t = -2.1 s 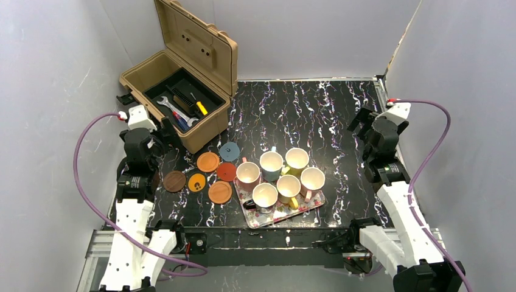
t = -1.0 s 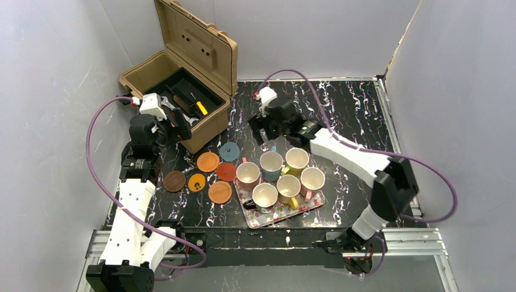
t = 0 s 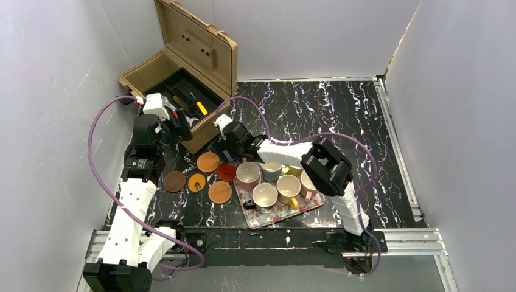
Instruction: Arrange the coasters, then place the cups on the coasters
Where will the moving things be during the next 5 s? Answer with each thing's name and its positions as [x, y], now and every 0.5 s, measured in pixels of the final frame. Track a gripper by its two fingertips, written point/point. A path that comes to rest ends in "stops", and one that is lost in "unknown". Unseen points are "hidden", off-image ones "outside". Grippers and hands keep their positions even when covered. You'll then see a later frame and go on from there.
blue-grey round coaster: [230, 151] [229, 151] [229, 152] [230, 151] [238, 148] [250, 143] [250, 141] [250, 135] [256, 125] [261, 117] [266, 111]
right gripper: [225, 161]/[235, 156] [221, 164]/[231, 159] [221, 164]/[231, 159] [223, 162]/[233, 158] [233, 158]/[242, 154] [244, 154]/[253, 150] [243, 152]/[253, 148] [242, 145]/[253, 142] [249, 134]/[259, 132] [254, 123]/[265, 123] [259, 111]/[270, 113]

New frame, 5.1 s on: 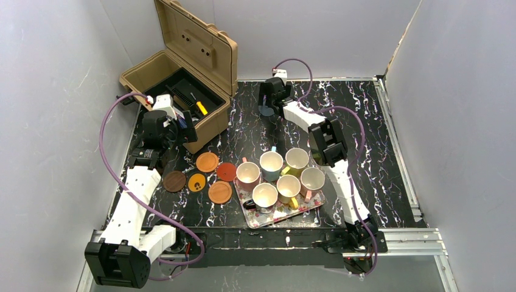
left gripper: [194, 141]/[180, 145] [194, 141]/[180, 145] [194, 141]/[180, 145] [194, 141]/[180, 145] [194, 141]/[180, 145] [195, 146]/[180, 150] [200, 158]/[185, 162] [209, 165]/[194, 169] [218, 172]/[204, 177] [223, 176]/[209, 181] [224, 177]/[212, 182]
right gripper: [260, 108]/[272, 111] [259, 117]/[270, 117] [257, 126]/[268, 124] [257, 121]/[268, 120] [257, 118]/[268, 117] [262, 123]/[273, 121] [272, 128]/[284, 126] [280, 137]/[293, 135] [289, 145]/[303, 144] [293, 150]/[307, 149] [293, 151]/[307, 151]

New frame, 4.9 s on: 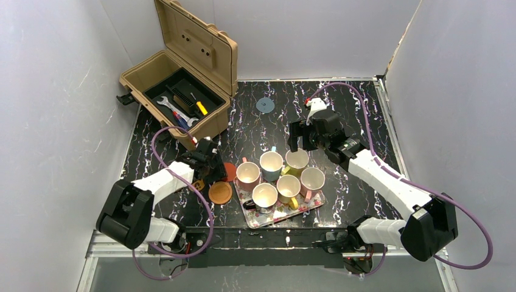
red round coaster: [227, 171] [229, 170] [231, 168] [231, 168] [231, 168] [231, 168] hidden hidden hidden [242, 152] [250, 142]
left gripper: [223, 177]/[211, 182] [224, 175]/[212, 179] [225, 173]/[212, 176] [227, 179]/[214, 181] [230, 177]/[219, 178] [232, 179]/[221, 178] [233, 179]/[222, 178] [235, 174]/[225, 174] [239, 168]/[229, 168] [245, 161]/[234, 160] [252, 152]/[241, 151]

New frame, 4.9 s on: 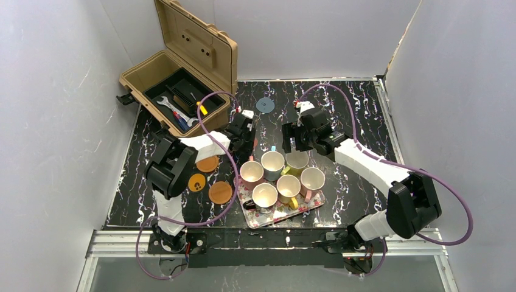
red round coaster: [248, 144] [254, 136] [253, 136] [253, 136] [253, 136] [253, 136] [253, 136] [253, 136] [253, 136] [256, 134] [271, 125]
left gripper: [250, 154]/[239, 153] [256, 147]/[245, 146] [252, 135]/[238, 135] [217, 121]/[203, 125] [201, 122]/[186, 131] [197, 122]/[182, 131] stops
right gripper: [287, 152]/[301, 150] [285, 144]/[298, 143] [287, 143]/[301, 142] [263, 139]/[277, 137] [243, 137]/[256, 134] [244, 135]/[256, 131] [245, 136]/[256, 133] [246, 138]/[256, 135] [246, 138]/[257, 135] [248, 137]/[259, 134] [261, 129]/[272, 127]

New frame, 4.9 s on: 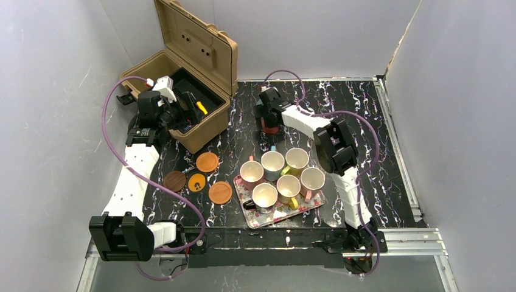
red round coaster: [270, 126] [279, 120] [281, 117] stops
left gripper: [197, 123]/[182, 131] [197, 123]/[182, 131] [198, 123]/[183, 131] [198, 123]/[184, 131] [202, 130]/[188, 137] [210, 142]/[195, 145] [217, 154]/[201, 154] [220, 159]/[205, 159] [222, 162]/[207, 163] [226, 160]/[211, 162] [231, 156]/[216, 157]
right gripper: [260, 130]/[271, 127] [269, 124]/[280, 122] [273, 119]/[284, 117] [275, 116]/[286, 114] [280, 117]/[291, 116] [287, 121]/[300, 120] [295, 124]/[309, 123] [299, 130]/[313, 129] [302, 137]/[316, 136] [301, 142]/[315, 141] [299, 144]/[313, 143]

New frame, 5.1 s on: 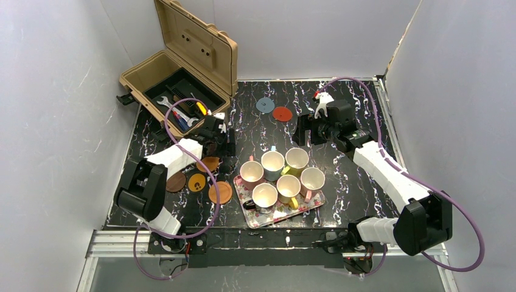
light brown wooden coaster: [207, 162] [207, 162] [207, 162] [207, 162] [207, 162] [207, 162] [207, 162] [213, 160] [224, 155] [234, 151] [237, 150]
left gripper: [232, 155]/[218, 156] [231, 162]/[218, 161] [231, 166]/[219, 164] [232, 167]/[220, 164] [233, 164]/[221, 162] [232, 168]/[220, 163] [230, 169]/[219, 164] [236, 165]/[225, 161] [247, 156]/[234, 153] [255, 148]/[242, 144] [248, 139]/[234, 136]

